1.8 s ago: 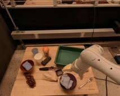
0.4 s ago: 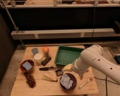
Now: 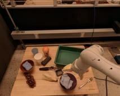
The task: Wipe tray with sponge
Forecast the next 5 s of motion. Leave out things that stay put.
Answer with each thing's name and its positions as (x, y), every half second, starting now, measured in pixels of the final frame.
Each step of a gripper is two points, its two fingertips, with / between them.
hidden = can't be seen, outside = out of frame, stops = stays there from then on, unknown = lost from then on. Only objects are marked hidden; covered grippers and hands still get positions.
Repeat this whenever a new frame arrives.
robot's right gripper: (79, 77)/(64, 71) (77, 74)/(62, 69) (65, 59)/(50, 58) (54, 48)/(38, 51) (52, 46)/(36, 50) (52, 46)/(36, 50) (52, 46)/(36, 50) (52, 46)/(36, 50) (47, 43)/(33, 49) (42, 45)/(30, 53) (39, 48)/(27, 56)

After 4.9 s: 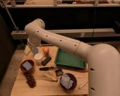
robot's right gripper: (39, 48)/(27, 56) (39, 48)/(27, 56) (36, 50)/(25, 59) (30, 58)/(21, 69) (30, 59)/(21, 70) (29, 58)/(20, 69) (30, 59)/(21, 69) (29, 61)/(23, 67) (29, 62)/(24, 67) (30, 60)/(22, 69) (30, 60)/(23, 69)

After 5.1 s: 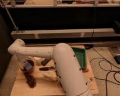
blue-grey sponge: (27, 66) (28, 66) (28, 66) (28, 67) (28, 67) (27, 65) (28, 58) (32, 51) (36, 51) (37, 51) (39, 51)
robot's right gripper: (31, 60)/(23, 69) (31, 61)/(23, 69) (31, 62)/(24, 70) (31, 63)/(24, 71) (29, 65)/(25, 71) (28, 65)/(25, 68) (25, 57)/(22, 61) (32, 50)/(29, 53) (37, 50)/(34, 53) (37, 50)/(33, 53) (38, 50)/(34, 53)

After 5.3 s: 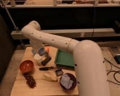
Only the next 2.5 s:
blue-grey sponge: (42, 52) (48, 54) (56, 58) (64, 61) (67, 59) (69, 57)
robot's right gripper: (41, 51)/(38, 53) (47, 53)/(43, 55) (53, 56)/(49, 58) (63, 60)/(59, 61) (66, 58)/(62, 58) (70, 55)/(66, 54)

